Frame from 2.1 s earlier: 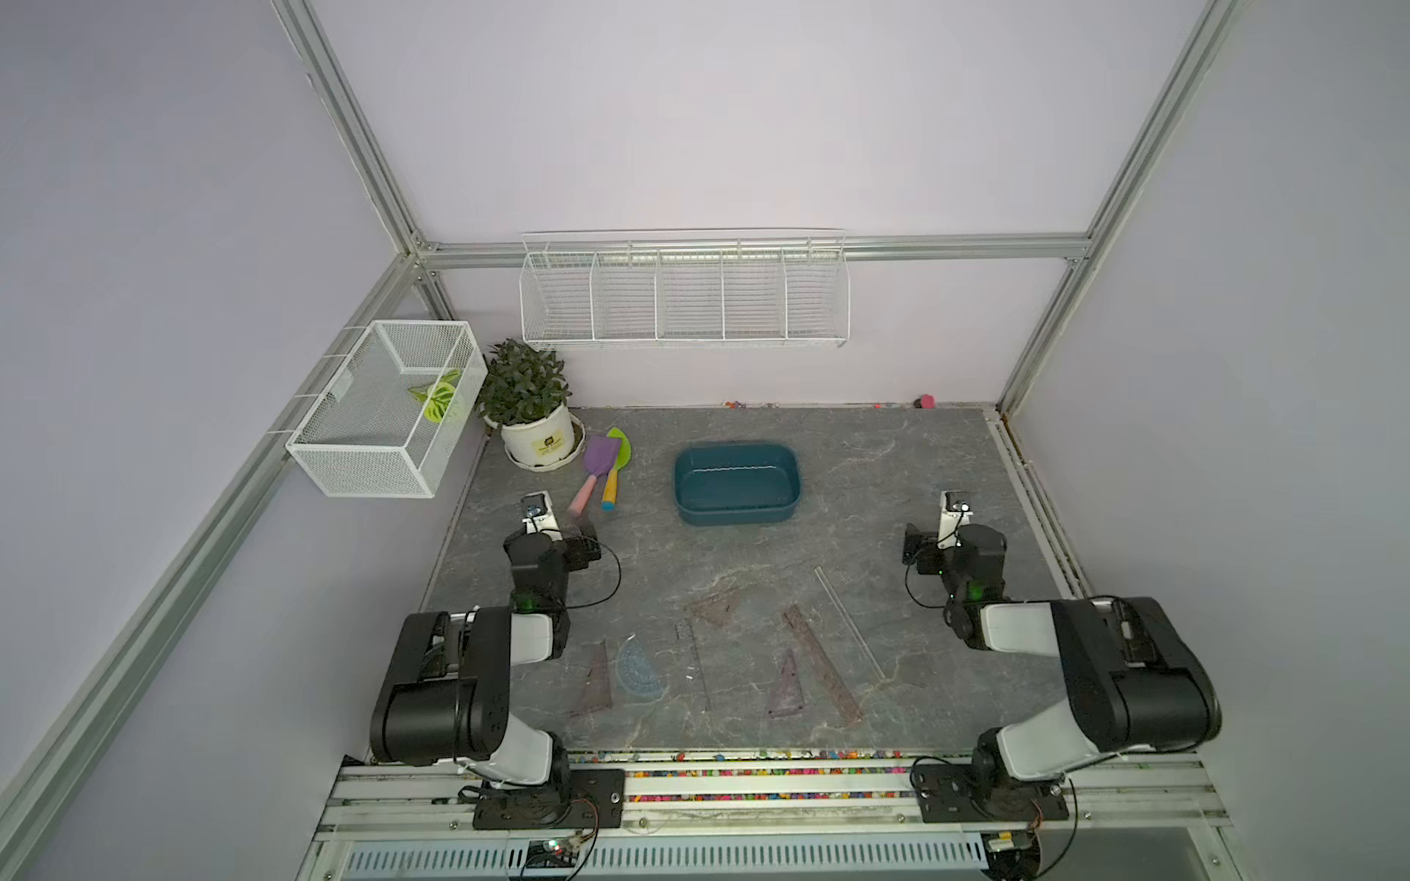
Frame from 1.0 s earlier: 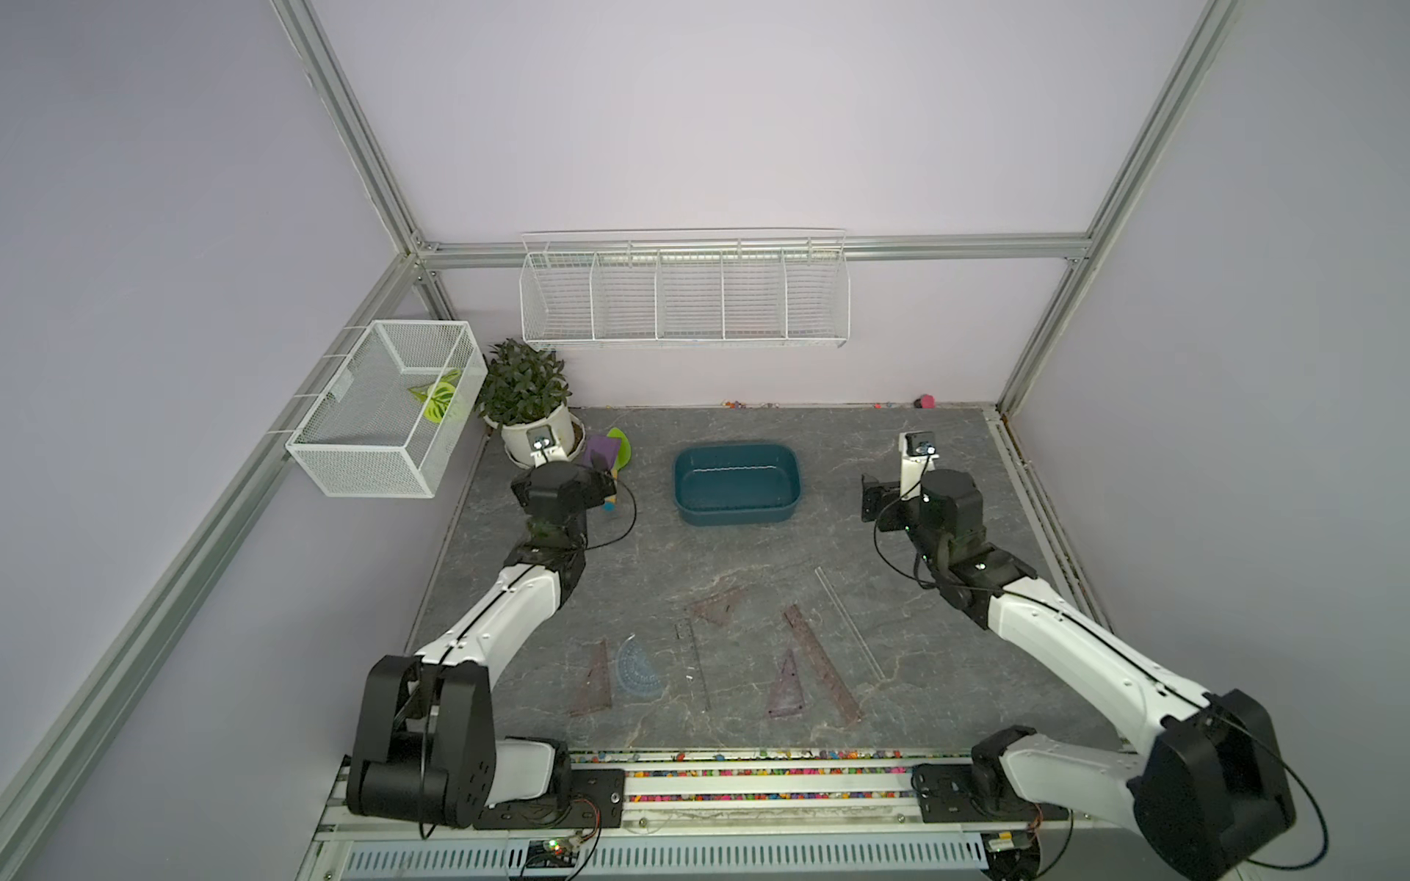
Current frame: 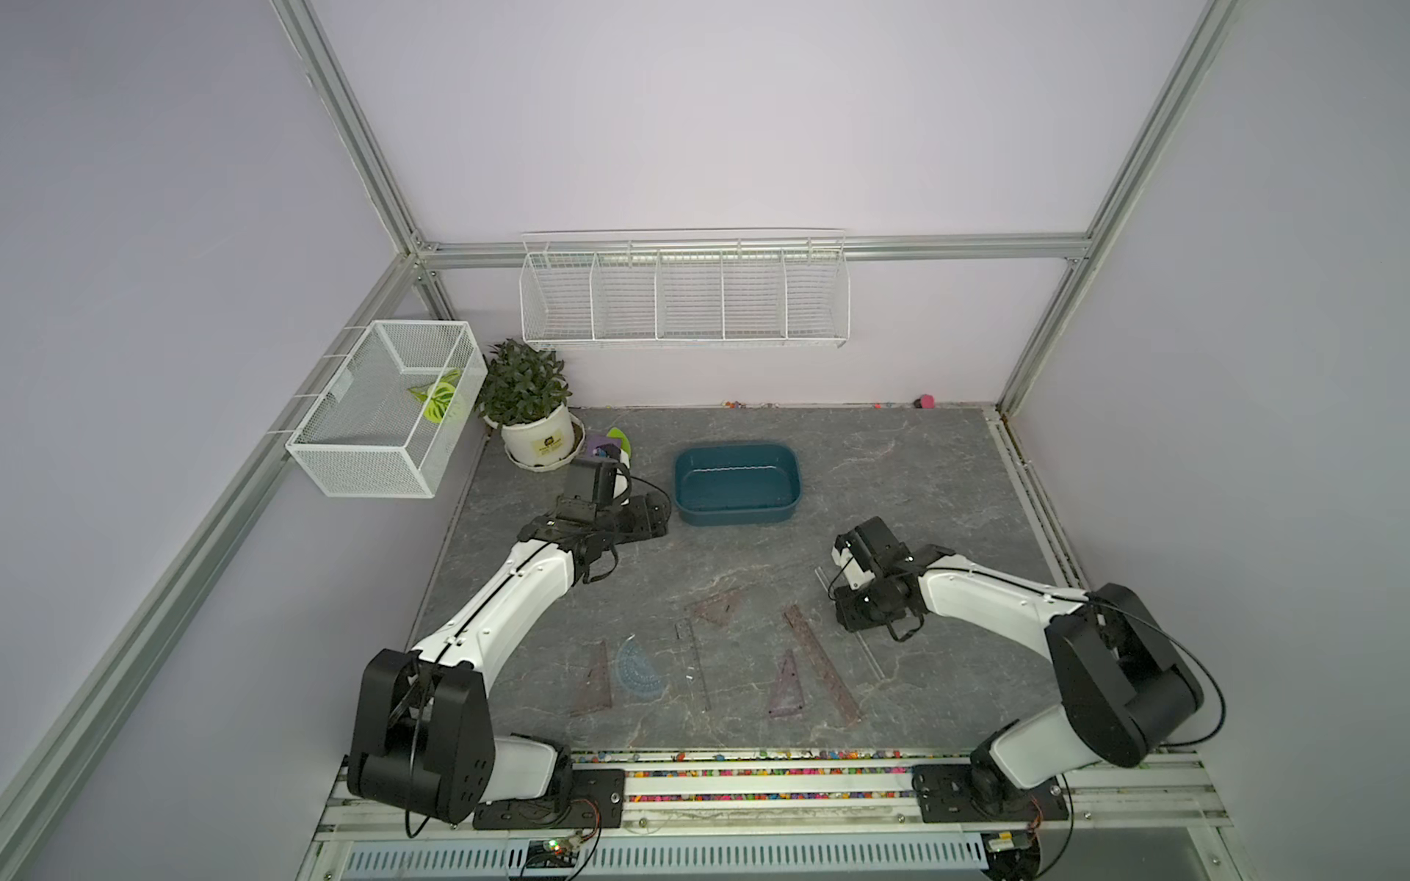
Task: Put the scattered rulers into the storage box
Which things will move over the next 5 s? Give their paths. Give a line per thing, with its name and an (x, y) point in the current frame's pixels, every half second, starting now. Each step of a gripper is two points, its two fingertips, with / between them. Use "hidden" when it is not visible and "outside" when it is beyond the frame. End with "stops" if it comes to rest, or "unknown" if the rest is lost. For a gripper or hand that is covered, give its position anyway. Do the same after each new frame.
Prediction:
long clear straight ruler: (850, 623) (846, 623) (823, 559) (766, 473) (744, 464) (732, 475) (732, 478) (738, 487) stops
robot's left gripper: (627, 516)/(669, 509) (631, 520)/(672, 512) (630, 524)/(672, 514) (630, 515)/(672, 504) (627, 513)/(670, 502) (625, 511)/(668, 500) (624, 510)/(668, 499) (625, 509)/(668, 498) (630, 507)/(672, 495) (681, 548)/(722, 537) (716, 580)/(756, 572)
robot's right gripper: (839, 619)/(853, 616) (840, 617)/(845, 616) (818, 559)/(823, 557) (761, 465)/(765, 462) (728, 461)/(730, 457) (727, 484)/(729, 479) (728, 479)/(729, 474) (725, 487)/(727, 478) (721, 490)/(725, 471) (753, 514)/(768, 496) (820, 674)/(843, 660)

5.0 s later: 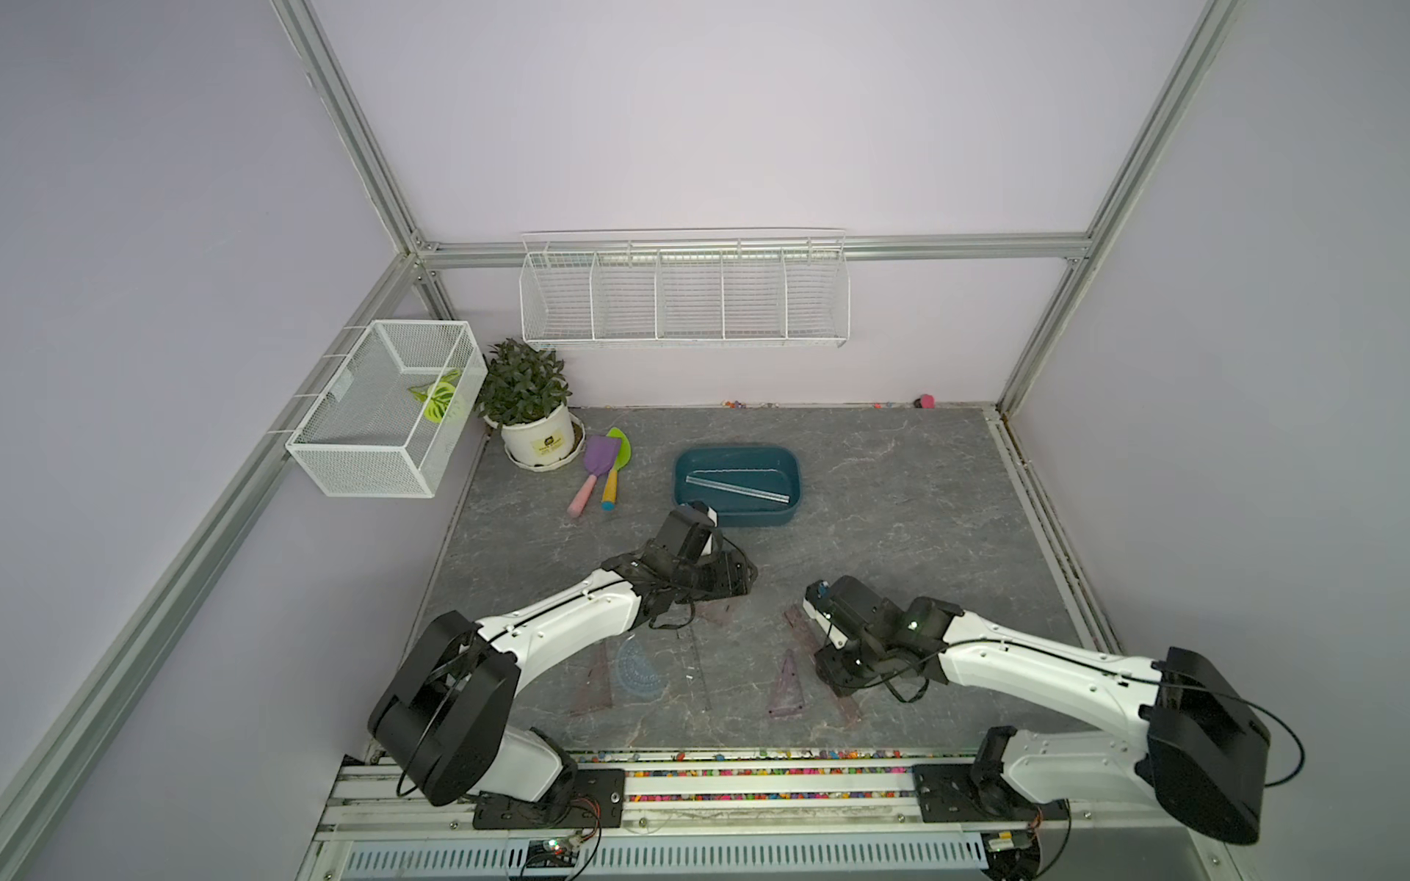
long pink straight ruler: (822, 663) (822, 663) (817, 648) (802, 617) stops
robot's left gripper: (716, 580)/(756, 572) (717, 581)/(757, 575) (718, 582)/(758, 575) (728, 582)/(765, 576) (756, 585)/(785, 580) (772, 604)/(800, 599) (782, 603)/(808, 599) (786, 596)/(808, 592) (791, 594)/(813, 590) (780, 595)/(800, 590) (781, 596)/(801, 590)
robot's right gripper: (820, 674)/(843, 660) (821, 685)/(843, 672) (813, 659)/(829, 652) (794, 626)/(810, 621) (798, 605)/(812, 603) (804, 632)/(818, 630) (797, 631)/(809, 629) (797, 626)/(808, 624) (801, 628)/(812, 627) (808, 612)/(809, 612) (804, 616)/(804, 616)

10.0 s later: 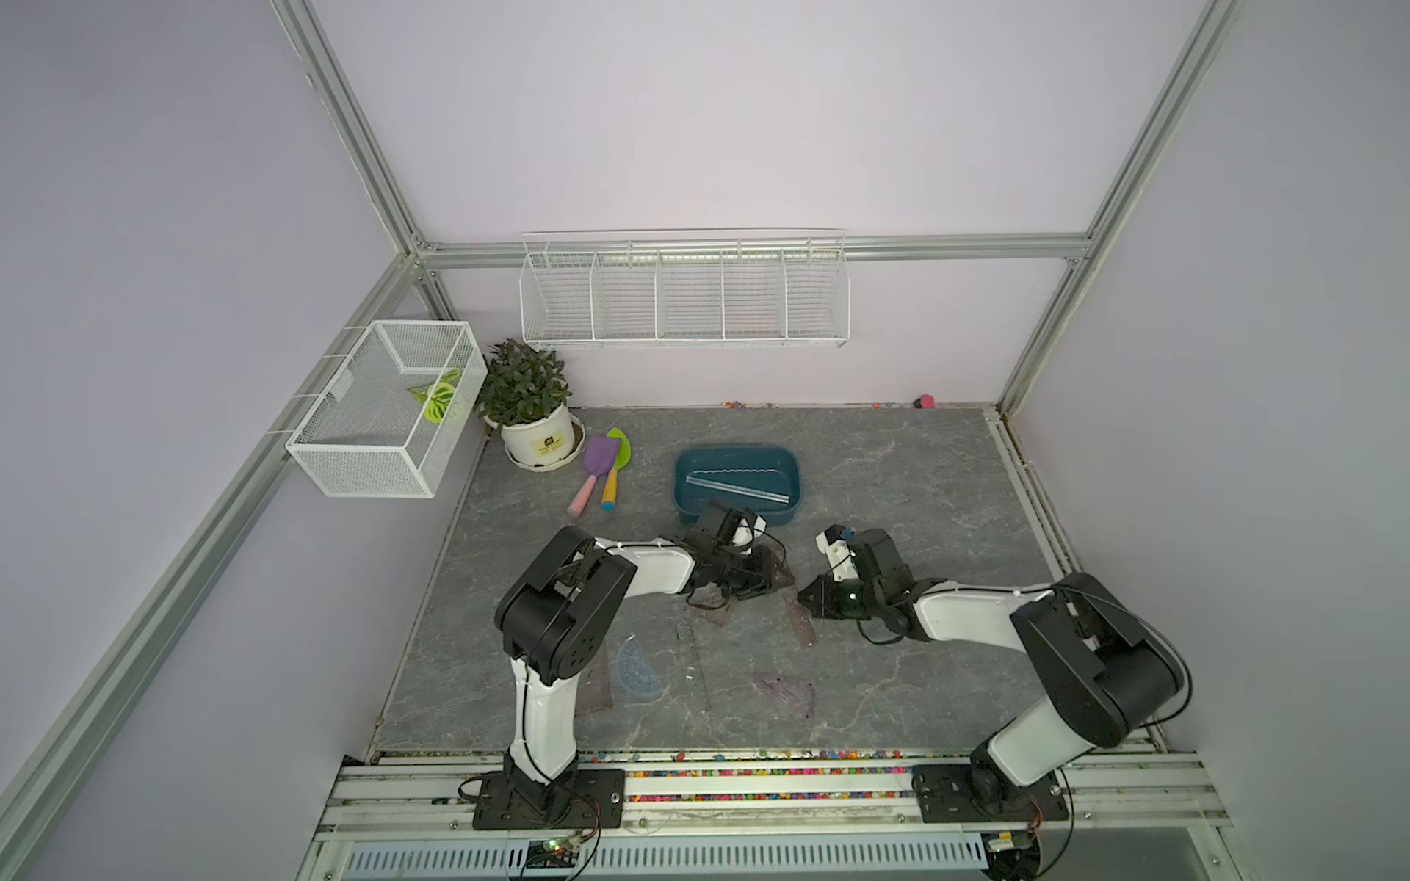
long pink straight ruler: (793, 592) (794, 591) (795, 586) (795, 588) (794, 599) (793, 610) (789, 599) (787, 586) (769, 536) (756, 491) (749, 483)
robot's left gripper: (776, 589)/(793, 583) (779, 588)/(794, 582) (787, 584)/(795, 581) (789, 584)/(790, 584) (787, 596)/(789, 596) (785, 604)/(786, 603) (782, 594)/(783, 594) (779, 585)/(780, 585) (765, 533)/(766, 532) (748, 479)/(749, 478) (745, 486)/(746, 485)
robot's right gripper: (799, 598)/(799, 598) (797, 597)/(798, 597) (794, 596)/(795, 596) (793, 594)/(794, 594) (810, 595)/(811, 595) (817, 608)/(818, 608) (817, 602)/(817, 602) (818, 594)/(819, 595) stops

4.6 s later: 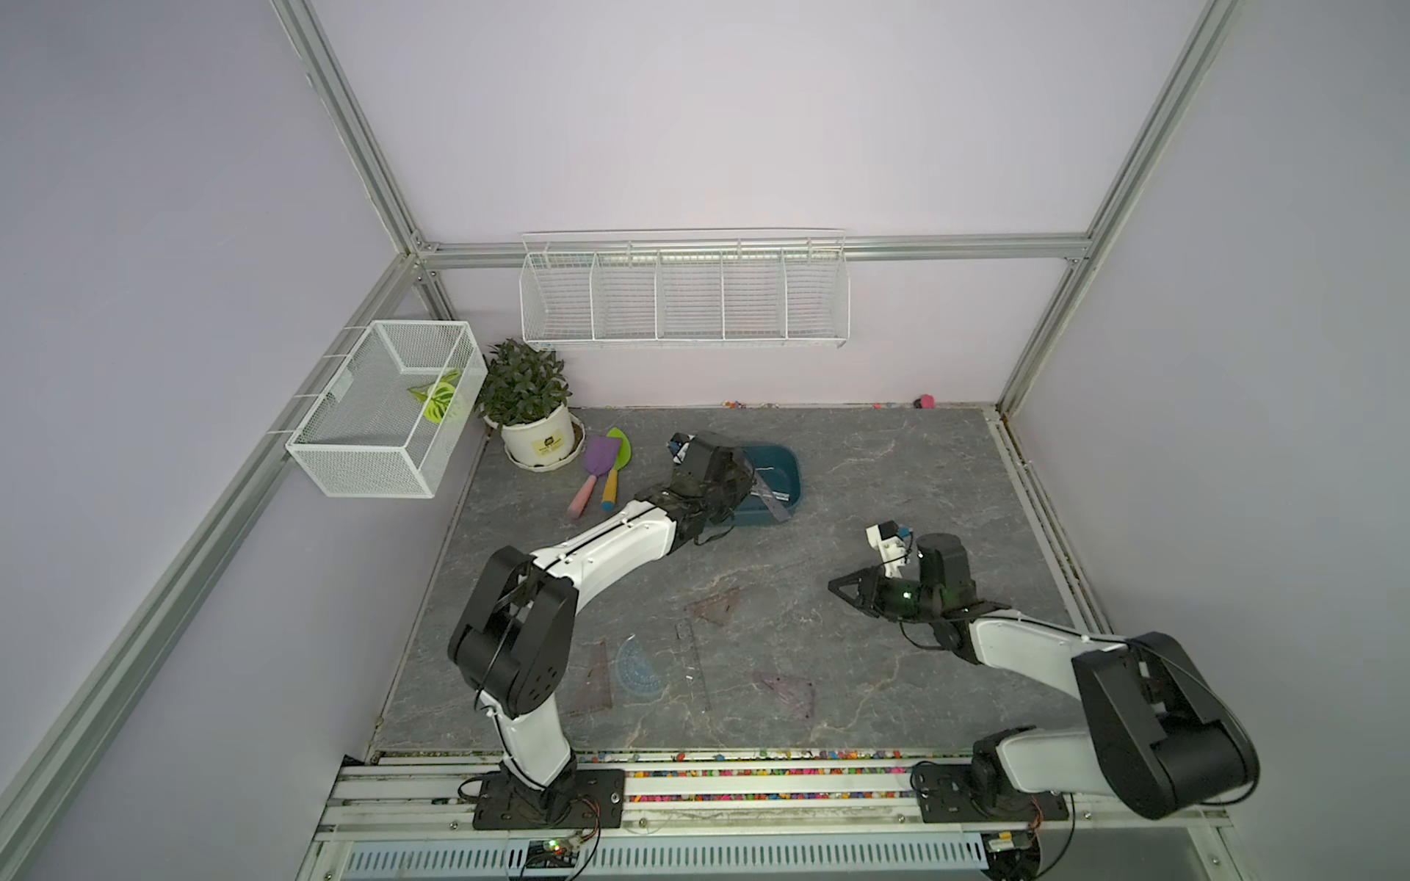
pink triangle ruler: (786, 694) (786, 694) (786, 694) (786, 694) (786, 694) (786, 694) (786, 694) (786, 694) (789, 680) (797, 651) (797, 648)
robot's left gripper: (746, 478)/(748, 477) (746, 482)/(747, 481) (749, 480)/(750, 478) (749, 476)/(749, 475) (741, 490)/(750, 470) (748, 470)/(771, 452) (706, 543)/(738, 535) (691, 578)/(732, 568) (685, 588)/(726, 577) (692, 592)/(732, 582) (735, 600)/(761, 598)
robot's right gripper: (829, 586)/(830, 586) (825, 590)/(826, 590) (825, 590)/(826, 590) (825, 590)/(826, 591) (825, 592)/(825, 592) (809, 606)/(814, 605) (788, 706)/(814, 675) (788, 715)/(826, 681) (781, 664)/(809, 648) (792, 644)/(817, 629) (812, 695)/(816, 692)

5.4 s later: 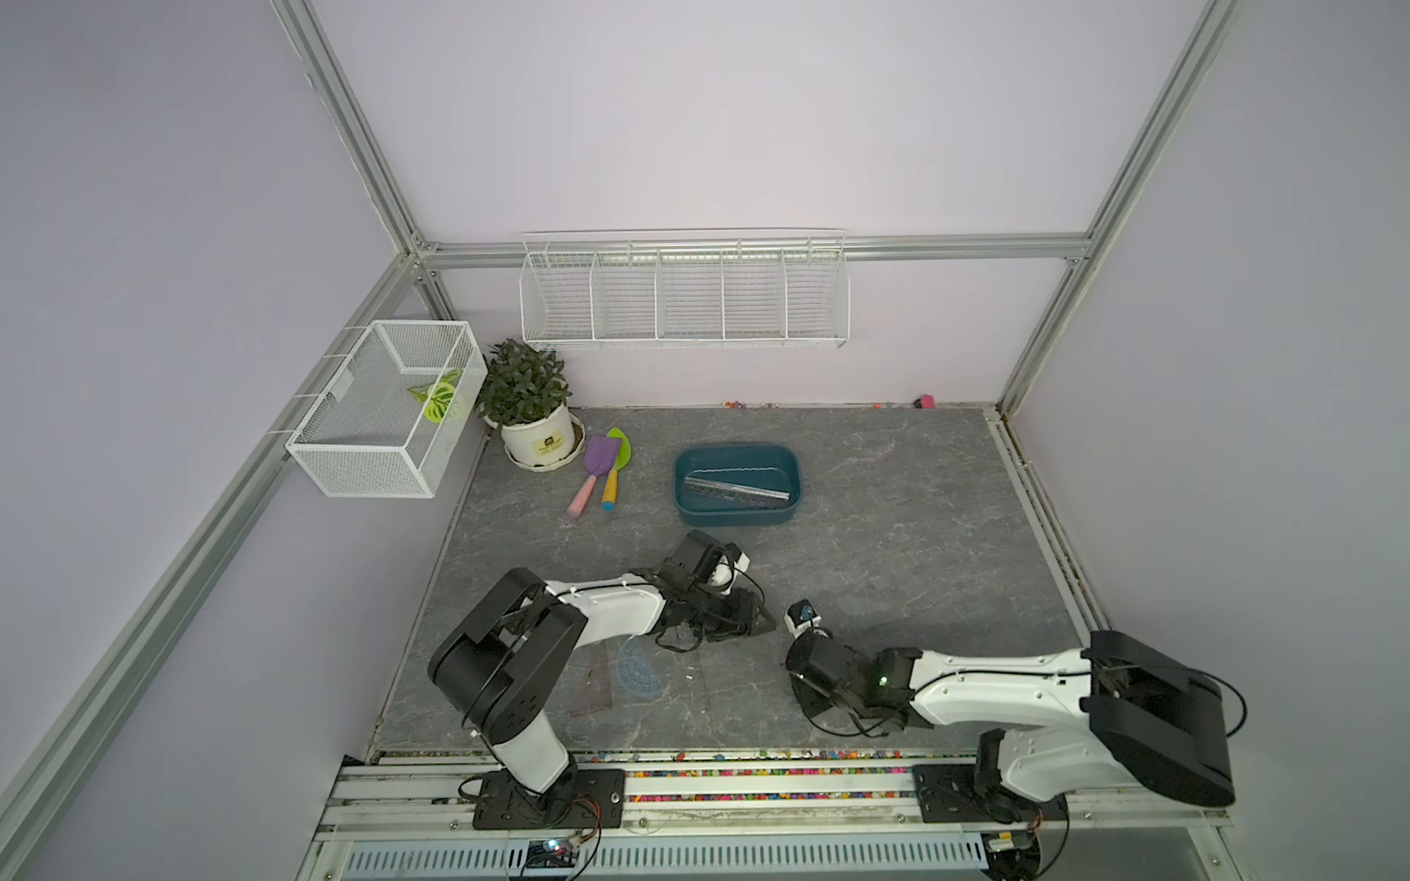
pink triangle ruler: (797, 648) (802, 634) (801, 628) (798, 621) stops
robot's left gripper: (750, 631)/(775, 627) (776, 628)/(799, 625) (791, 634)/(815, 633) (782, 617)/(809, 615) (765, 580)/(791, 576) (778, 584)/(805, 582) (779, 604)/(806, 603) (776, 610)/(803, 609) (768, 610)/(796, 609) (768, 610)/(796, 609) (752, 627)/(782, 626)
robot's right gripper: (800, 671)/(804, 669) (810, 634)/(815, 633) (815, 623)/(821, 622) (819, 617)/(824, 616) (813, 618)/(815, 618) (813, 619)/(815, 619) (814, 616)/(817, 616) (812, 612)/(815, 612) (807, 606)/(809, 605) stops

